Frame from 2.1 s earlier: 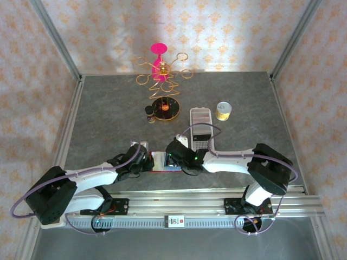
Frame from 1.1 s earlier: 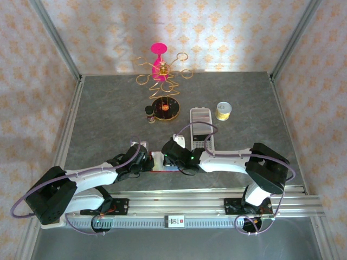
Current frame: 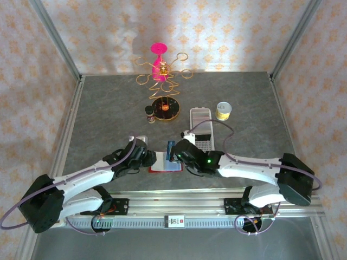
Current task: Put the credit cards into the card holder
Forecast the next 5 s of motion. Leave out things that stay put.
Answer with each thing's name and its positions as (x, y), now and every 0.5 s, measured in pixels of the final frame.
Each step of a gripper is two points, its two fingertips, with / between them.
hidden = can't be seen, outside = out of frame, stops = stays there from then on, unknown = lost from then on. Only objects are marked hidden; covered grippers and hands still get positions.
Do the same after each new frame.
blue credit card: (171, 151) (190, 151) (195, 152) (195, 152) (195, 152) (195, 153) (195, 153) (196, 153) (191, 155) (183, 156) (176, 158)
robot's left gripper: (150, 156)/(154, 156) (166, 152)/(174, 152) (165, 159)/(175, 160) (166, 159)/(175, 161) (166, 159)/(172, 160) (162, 158)/(165, 159) (173, 156)/(174, 156) (173, 161)/(173, 161) (166, 161)/(167, 161) (164, 161)/(164, 161) (163, 161)/(163, 161)
robot's right gripper: (173, 149)/(173, 149) (192, 151)/(192, 151) (197, 152)/(198, 152) (198, 152)/(198, 152) (198, 152)/(198, 152) (198, 153)/(198, 153) (198, 152)/(198, 152) (199, 153)/(199, 153) (193, 153)/(193, 153) (185, 156)/(185, 156) (178, 157)/(178, 157)

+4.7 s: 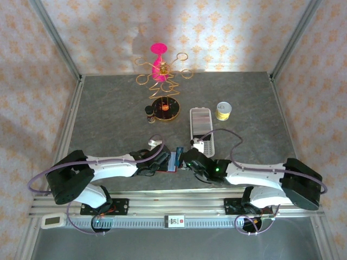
blue credit card: (180, 157) (174, 158) (173, 159) (173, 160) (173, 160) (167, 159) (161, 158) (161, 156) (163, 158) stops
robot's left gripper: (164, 161)/(164, 161) (162, 162)/(163, 162) (162, 162)/(162, 162) (162, 162)/(162, 162) (155, 157)/(156, 157) (145, 160)/(145, 160) (144, 161)/(144, 161) (149, 156)/(149, 156) (150, 161)/(150, 161) stops
robot's right gripper: (181, 155)/(182, 155) (176, 157)/(176, 157) (176, 158)/(176, 158) (176, 159)/(176, 159) (175, 159)/(175, 159) (166, 156)/(166, 156) (163, 157)/(163, 157) (163, 155)/(163, 155) (165, 156)/(165, 156) (165, 158)/(166, 158) (166, 159)/(166, 159)

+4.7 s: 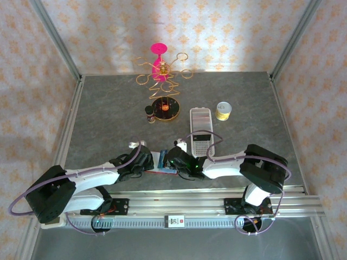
blue credit card: (163, 159) (162, 160) (162, 161) (161, 162) (160, 162) stops
robot's left gripper: (151, 160)/(151, 160) (150, 160)/(151, 160) (144, 160)/(149, 159) (141, 156)/(147, 154) (141, 160)/(142, 160) (142, 160)/(142, 160) (143, 160)/(143, 160) (145, 160)/(145, 160) (148, 161)/(148, 161) stops
robot's right gripper: (165, 158)/(165, 158) (165, 160)/(165, 161) (164, 161)/(164, 161) (164, 162)/(164, 162) (162, 161)/(163, 161) (160, 161)/(160, 161) (159, 161)/(159, 161) (157, 159)/(158, 160) (160, 160)/(162, 161) (160, 160)/(164, 160) (166, 161)/(174, 162)

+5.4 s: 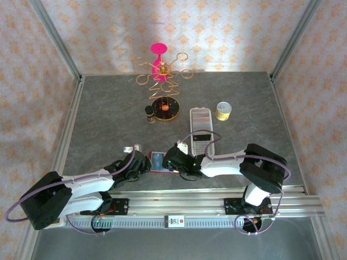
robot's left gripper: (149, 162)/(149, 162) (149, 162)/(149, 162) (148, 163)/(149, 162) (147, 164)/(149, 163) (142, 165)/(146, 163) (145, 158)/(151, 157) (148, 159)/(154, 157) stops
robot's right gripper: (166, 161)/(173, 162) (159, 160)/(165, 162) (153, 158)/(158, 160) (142, 147)/(148, 149) (170, 123)/(177, 121) (206, 134)/(211, 121) (202, 138)/(203, 126) (201, 136)/(201, 128) (201, 133)/(201, 129) stops

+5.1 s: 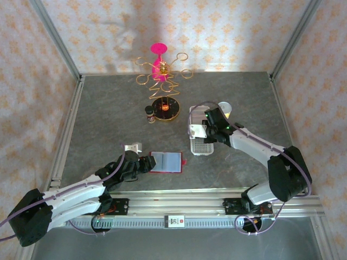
black credit card: hidden hidden hidden (201, 135) (200, 135) (187, 133) (173, 162) (170, 158) (167, 158) (166, 160) (165, 161)
robot's right gripper: (203, 131)/(203, 130) (202, 132)/(202, 131) (201, 133)/(201, 133) (202, 133)/(202, 132) (197, 130)/(197, 130) (190, 132)/(190, 132) (175, 160)/(175, 160) (172, 156)/(172, 156) (169, 157)/(169, 157) (167, 160)/(168, 160) (166, 160)/(166, 160)

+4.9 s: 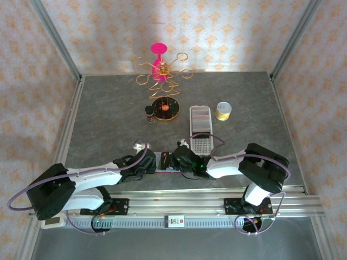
black credit card: (165, 161) (165, 161) (166, 161) (163, 162) (160, 162) (160, 162) stops
robot's right gripper: (166, 160)/(166, 160) (166, 160)/(166, 160) (166, 161)/(167, 161) (163, 161)/(163, 161) (163, 161)/(166, 162) (164, 161)/(167, 161) (161, 161)/(164, 161) (166, 159)/(168, 159) (166, 162)/(166, 162) (164, 162)/(164, 162) (170, 162)/(174, 162)

